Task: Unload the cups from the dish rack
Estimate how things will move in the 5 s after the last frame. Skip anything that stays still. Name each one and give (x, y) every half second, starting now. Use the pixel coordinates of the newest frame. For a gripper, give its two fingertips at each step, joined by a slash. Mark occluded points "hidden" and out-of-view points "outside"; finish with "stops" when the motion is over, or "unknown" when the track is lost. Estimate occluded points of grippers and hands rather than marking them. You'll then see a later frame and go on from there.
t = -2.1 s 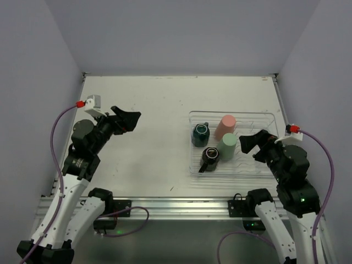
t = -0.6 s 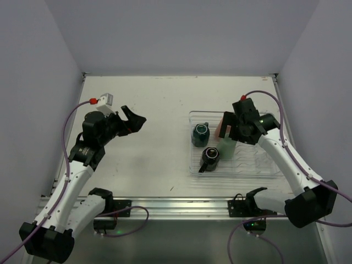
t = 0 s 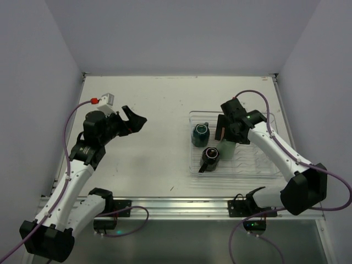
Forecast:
light green cup: (227, 146) (226, 146) (220, 142) (208, 134) (196, 127) (184, 123) (175, 125) (170, 123) (152, 110) (121, 107) (112, 119)
robot's left gripper: (130, 122)/(145, 119) (131, 123)/(146, 119) (132, 123)/(146, 120) (145, 123)/(155, 122) (158, 125)/(158, 130) (161, 129)/(160, 133) (164, 128)/(162, 131) (162, 127)/(162, 127) (151, 106)/(151, 106) (123, 115)/(123, 115) (120, 122)/(120, 122)
robot's right gripper: (220, 139)/(239, 142) (221, 140)/(236, 142) (222, 139)/(236, 141) (233, 119)/(248, 123) (204, 123)/(214, 123) (191, 119)/(197, 118) (183, 121)/(187, 119) (180, 123)/(184, 121) (188, 113)/(201, 113) (211, 117)/(232, 118) (221, 117)/(243, 120)

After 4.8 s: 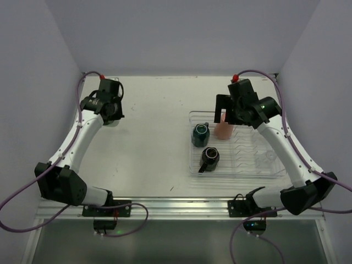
light green cup: (110, 114) (114, 125) stops
pink cup: (225, 127) (225, 127) (225, 127) (225, 127) (225, 127) (225, 127) (225, 127) (224, 121) (226, 103) (200, 106) (179, 110)
robot's left gripper: (117, 117)/(117, 117) (121, 125)/(122, 125) (123, 127)/(123, 127) (114, 125)/(123, 125) (118, 91)/(132, 91) (127, 91)/(140, 94) (129, 94)/(142, 97) (131, 97)/(143, 99) (150, 108)/(157, 110) (160, 110)/(161, 116) (164, 112)/(163, 119)
robot's right gripper: (217, 119)/(238, 121) (225, 117)/(246, 119) (225, 116)/(246, 119) (226, 119)/(247, 121) (222, 120)/(243, 123) (217, 118)/(237, 120) (217, 122)/(235, 123) (220, 121)/(233, 122) (228, 99)/(243, 102) (205, 107)/(213, 109) (188, 108)/(193, 108)

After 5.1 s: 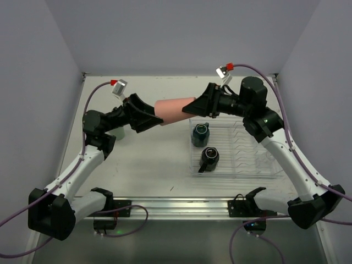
pink cup: (175, 111) (171, 110) (140, 103) (112, 113) (105, 116) (106, 117) (108, 119) (113, 123) stops
robot's left gripper: (164, 112)/(163, 119) (164, 115)/(164, 116) (148, 100)/(148, 100) (115, 114)/(116, 114) (112, 117)/(112, 117) (112, 118)/(113, 118) (114, 121)/(115, 121) (112, 122)/(119, 121) (110, 109)/(119, 108) stops
robot's right gripper: (184, 109)/(189, 109) (179, 109)/(184, 109) (191, 100)/(207, 101) (195, 109)/(213, 111) (195, 110)/(214, 111) (196, 113)/(216, 114) (197, 114)/(216, 116) (198, 116)/(218, 117) (197, 126)/(217, 125) (192, 133)/(211, 132) (193, 135)/(210, 134)

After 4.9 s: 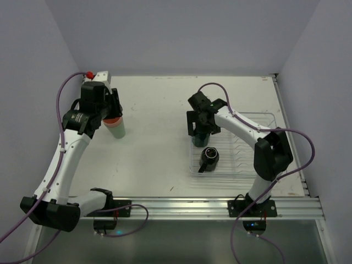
dark green mug: (200, 135) (201, 134) (213, 121) (200, 135) (197, 148) stops
robot's left gripper: (112, 109)/(121, 108) (113, 111)/(122, 110) (131, 108)/(139, 108) (155, 114)/(158, 120) (166, 121)/(165, 130) (181, 124)/(181, 130) (193, 127)/(194, 131) (195, 125)/(195, 128) (195, 124)/(195, 126) (197, 125)/(197, 126) (199, 125)/(200, 126)
robot's right gripper: (193, 135)/(211, 133) (194, 134)/(209, 133) (206, 119)/(224, 120) (199, 138)/(208, 134) (200, 155)/(197, 142) (201, 157)/(197, 142) (200, 156)/(197, 142) (199, 154)/(196, 140) (198, 155)/(195, 140) (198, 157)/(195, 142) (199, 158)/(196, 142)

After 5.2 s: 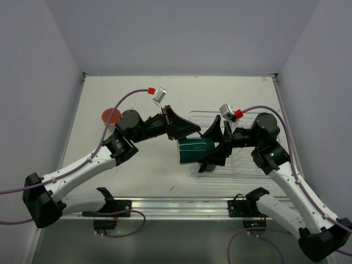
dark green mug: (196, 148) (186, 149) (167, 143) (158, 133) (151, 123) (157, 115) (166, 113) (166, 114) (166, 115) (168, 120) (168, 124)
robot's left gripper: (199, 126)/(200, 127) (193, 128)/(194, 129) (173, 121)/(175, 122) (161, 118)/(164, 119) (150, 113)/(153, 113) (155, 103)/(158, 103) (163, 103)/(166, 103) (162, 104)/(164, 104) (161, 106)/(163, 107) (148, 94)/(169, 96) (122, 101)/(143, 101)
robot's right gripper: (198, 158)/(196, 143) (199, 147)/(201, 129) (200, 137)/(209, 124) (199, 135)/(210, 125) (198, 134)/(209, 125) (179, 137)/(193, 127) (159, 132)/(176, 122) (161, 119)/(178, 113) (168, 116)/(169, 116) (176, 116)/(177, 115) (179, 126)/(180, 125)

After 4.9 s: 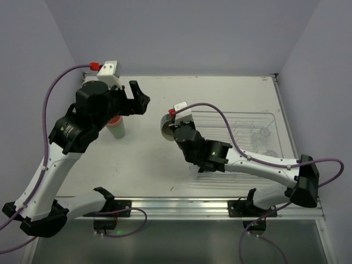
dark green mug: (173, 127) (154, 117) (139, 125) (140, 129) (141, 127) (141, 124) stops
robot's left gripper: (127, 98)/(148, 98) (97, 107)/(116, 102) (87, 107)/(105, 101) (93, 107)/(112, 102) (95, 107)/(114, 102) (97, 108)/(115, 103) (97, 108)/(116, 104) (110, 107)/(130, 104) (120, 108)/(139, 106) (122, 108)/(141, 106) (123, 110)/(142, 108)
robot's right gripper: (178, 121)/(180, 121) (159, 114)/(161, 114) (143, 122)/(145, 122) (146, 125)/(147, 125) (146, 123)/(147, 122) (146, 122)/(148, 120) (138, 119)/(151, 112) (183, 106)/(206, 105) (200, 144)/(221, 146) (198, 152)/(218, 156) (197, 154)/(216, 157)

